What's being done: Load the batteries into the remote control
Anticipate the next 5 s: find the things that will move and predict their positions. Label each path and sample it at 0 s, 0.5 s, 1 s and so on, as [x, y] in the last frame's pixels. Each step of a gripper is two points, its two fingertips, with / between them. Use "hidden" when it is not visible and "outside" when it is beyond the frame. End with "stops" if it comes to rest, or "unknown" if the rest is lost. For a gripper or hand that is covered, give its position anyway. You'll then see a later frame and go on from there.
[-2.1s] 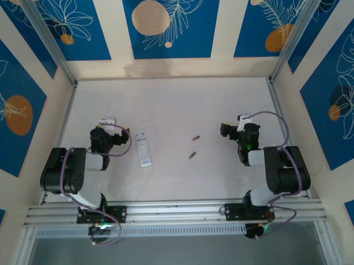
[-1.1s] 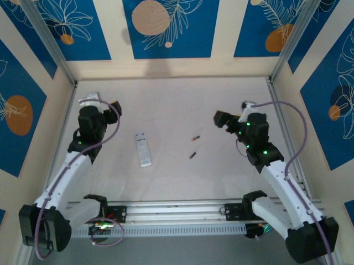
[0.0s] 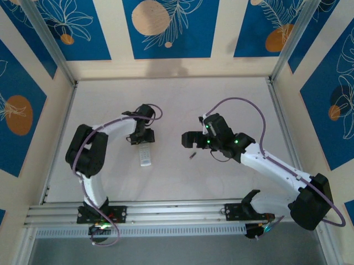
white remote control: [143, 150] [145, 149] [165, 106] [173, 90] [172, 88] [170, 86] [162, 96] [164, 100] [165, 101] [165, 99] [164, 98]
white battery cover: hidden hidden hidden hidden hidden [174, 99] [167, 108] [168, 112] [170, 113] [169, 111] [169, 109]
robot's left gripper: [139, 142]/[150, 141] [143, 142]/[151, 142] [163, 99]/[169, 98] [172, 84]/[174, 84] [170, 84]/[174, 82] [152, 86]/[162, 85] [164, 90]/[167, 89] [167, 95]/[169, 96] [169, 96]/[171, 98] [168, 94]/[170, 96] [167, 92]/[169, 94]
robot's right gripper: [185, 138]/[203, 138] [186, 136]/[204, 136] [185, 114]/[196, 117] [170, 113]/[172, 112] [168, 110]/[170, 109] [167, 107]/[176, 103] [164, 115]/[173, 110] [179, 105]/[192, 106] [175, 105]/[186, 118] [172, 105]/[181, 120] [169, 102]/[177, 116]

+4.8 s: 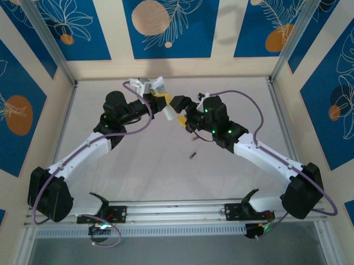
white remote control: [164, 98] [164, 98] [163, 99] [161, 102] [161, 105] [161, 108] [160, 120] [158, 134] [160, 133] [162, 123] [163, 120]
white battery cover: [169, 110] [168, 110] [167, 111] [166, 113] [166, 117] [167, 119] [166, 131] [167, 143] [170, 146] stops
robot's left gripper: [168, 93]/[170, 95] [167, 92]/[169, 94] [166, 93]/[168, 95] [163, 97]/[166, 98] [164, 100]/[166, 102] [163, 100]/[165, 102] [163, 114]/[166, 116] [161, 132]/[163, 133] [160, 131]/[163, 132] [165, 115]/[166, 114] [163, 117]/[165, 117]
robot's right gripper: [169, 103]/[178, 117] [168, 104]/[175, 115] [167, 104]/[175, 117] [165, 108]/[172, 119] [166, 112]/[173, 122] [171, 118]/[177, 128] [172, 127]/[179, 136] [170, 145]/[179, 153] [172, 149]/[182, 156] [165, 137]/[178, 132] [160, 135]/[168, 131]

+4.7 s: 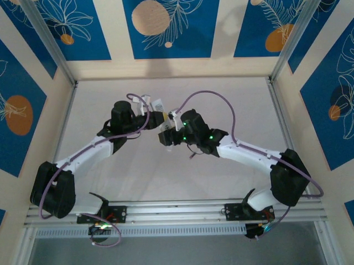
white remote control: [162, 120] [164, 120] [161, 129] [158, 137] [155, 144] stops
robot's left gripper: [165, 116]/[166, 116] [155, 116]/[164, 115] [117, 110]/[136, 114] [115, 117]/[135, 122] [115, 118]/[135, 122] [125, 116]/[144, 122] [136, 119]/[152, 126] [136, 120]/[152, 127] [136, 120]/[152, 127] [136, 121]/[152, 128] [138, 123]/[154, 128]
robot's right gripper: [160, 135]/[171, 129] [160, 134]/[168, 131] [149, 145]/[158, 145] [152, 150]/[161, 150] [149, 149]/[161, 148] [171, 124]/[183, 126] [195, 145]/[202, 148] [192, 150]/[197, 152] [194, 137]/[199, 139] [193, 137]/[198, 140] [194, 137]/[195, 138]

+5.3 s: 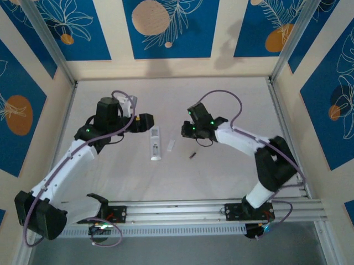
black and copper battery: hidden hidden [161, 126] [162, 126] [164, 127] [164, 126] [161, 128] [158, 129] [156, 134] [155, 144] [154, 153]
robot's left gripper: [141, 120]/[154, 119] [158, 119]/[161, 117] [163, 120]/[163, 120] [163, 120]/[163, 120] [163, 120]/[163, 119] [163, 118]/[164, 118] [163, 119]/[163, 119] [161, 120]/[163, 117] [117, 110]/[136, 112] [112, 122]/[133, 127] [114, 122]/[134, 129]
robot's right gripper: [184, 131]/[186, 132] [162, 129]/[164, 128] [161, 128]/[163, 127] [161, 127]/[165, 125] [163, 129]/[167, 127] [163, 129]/[165, 128] [162, 128]/[166, 127] [163, 128]/[163, 128] [160, 141]/[160, 141] [160, 152]/[160, 152] [158, 155]/[158, 155]

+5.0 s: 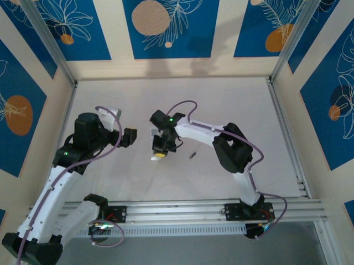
robot's left gripper: [114, 122]/[134, 129] [114, 122]/[134, 129] [114, 122]/[134, 129] [114, 122]/[134, 129] [114, 122]/[134, 129] [129, 134]/[146, 130] [141, 134]/[157, 129] [145, 134]/[159, 131] [150, 135]/[158, 133] stops
robot's right gripper: [158, 155]/[158, 155] [158, 154]/[159, 154] [159, 153]/[159, 153] [158, 153]/[160, 153] [157, 152]/[161, 151] [168, 148]/[175, 148] [168, 152]/[179, 151] [169, 150]/[181, 150] [168, 153]/[180, 152] [161, 154]/[168, 154] [158, 154]/[162, 154]

